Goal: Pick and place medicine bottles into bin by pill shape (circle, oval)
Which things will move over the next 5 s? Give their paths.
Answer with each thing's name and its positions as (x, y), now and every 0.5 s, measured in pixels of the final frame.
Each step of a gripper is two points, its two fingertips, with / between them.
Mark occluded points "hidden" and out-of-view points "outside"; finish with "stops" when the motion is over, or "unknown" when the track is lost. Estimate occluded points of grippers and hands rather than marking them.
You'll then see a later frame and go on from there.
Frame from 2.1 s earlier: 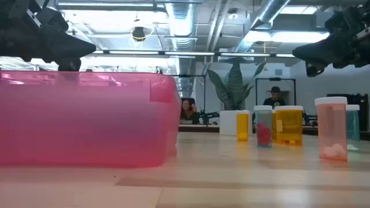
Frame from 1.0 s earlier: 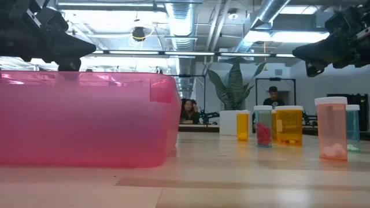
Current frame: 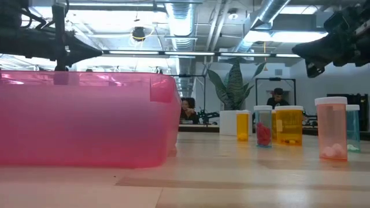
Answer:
robot's left gripper: (102, 55)/(102, 55) (101, 56)/(101, 56) (97, 8)/(97, 7) outside (206, 29)/(212, 13) (247, 77)/(254, 68) (243, 98)/(249, 97) (245, 104)/(251, 103) (245, 108)/(250, 109) (246, 113)/(250, 115) (249, 111)/(251, 112)
robot's right gripper: (293, 49)/(291, 51) (291, 30)/(289, 34) outside/(292, 6) outside stops

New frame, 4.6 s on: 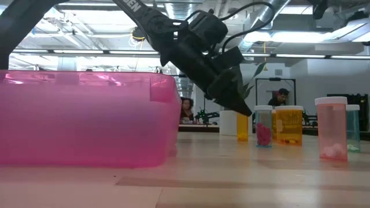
small orange pill bottle: (243, 126) (237, 129) (232, 133) (226, 136) (226, 136) (227, 136) (218, 136) (219, 112) (202, 31) (164, 15) (131, 18)
robot's left gripper: (246, 113)/(250, 115) (248, 111)/(250, 112) (238, 103)/(239, 103) (215, 118)/(224, 115) (225, 106)/(238, 101) (227, 133)/(242, 133) (225, 139)/(235, 141) (228, 121)/(233, 121) (214, 32)/(219, 28) (145, 28)/(147, 22) (140, 8)/outside
robot's right gripper: outside outside outside outside outside outside outside outside outside outside outside/(250, 8)

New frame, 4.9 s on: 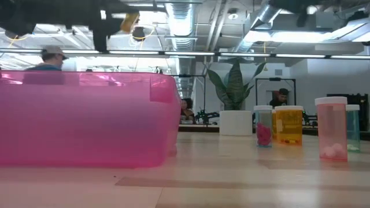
robot's left gripper: (139, 19)/(139, 10) outside outside outside outside outside outside outside outside outside outside
robot's right gripper: outside/(264, 3) outside/(193, 6) outside outside outside outside outside outside outside outside outside

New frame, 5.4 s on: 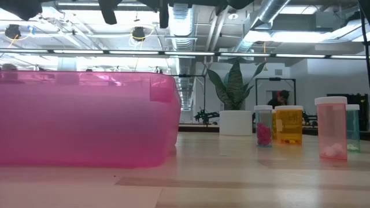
small orange pill bottle: hidden (132, 1) (134, 1) (134, 1) (133, 1) (133, 3) (133, 4) (133, 6) (134, 8) (113, 46) (101, 69)
robot's left gripper: outside outside (128, 6)/outside outside (138, 4)/outside (137, 3)/outside (136, 1)/outside (136, 0)/outside (134, 8)/outside (106, 39)/(104, 30) (108, 83)/(107, 81)
robot's right gripper: outside outside/(125, 2) outside/(125, 6) outside/(124, 4) outside/(125, 7) outside/(126, 12) outside/(126, 11) outside/(127, 14) (172, 5)/(169, 33) outside/(249, 11) outside

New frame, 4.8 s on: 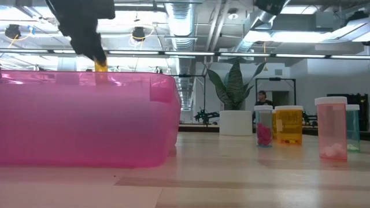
robot's left gripper: (106, 67)/(105, 63) (107, 99)/(107, 99) (109, 106)/(109, 106) (109, 116)/(109, 117) (109, 116)/(109, 117) (109, 114)/(108, 114) (117, 88)/(117, 86) (172, 21)/(176, 8) (237, 39)/(244, 26) (266, 69)/(275, 58) (266, 100)/(275, 97)
robot's right gripper: outside/(256, 3) outside outside outside outside outside outside outside outside outside outside

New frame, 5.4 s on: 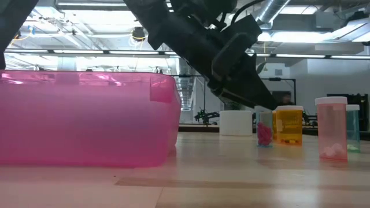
blue bottle with red pills: (264, 126) (265, 126) (238, 81) (178, 23) (84, 36) hidden hidden hidden hidden hidden hidden
robot's left gripper: (265, 109)/(274, 108) (266, 109)/(271, 109) (266, 86)/(272, 82) outside (80, 46)/(77, 38) (62, 99)/(60, 97) (61, 104)/(59, 103) (60, 105)/(56, 104) (59, 87)/(52, 81) (138, 16)/(142, 5) (214, 35)/(220, 26)

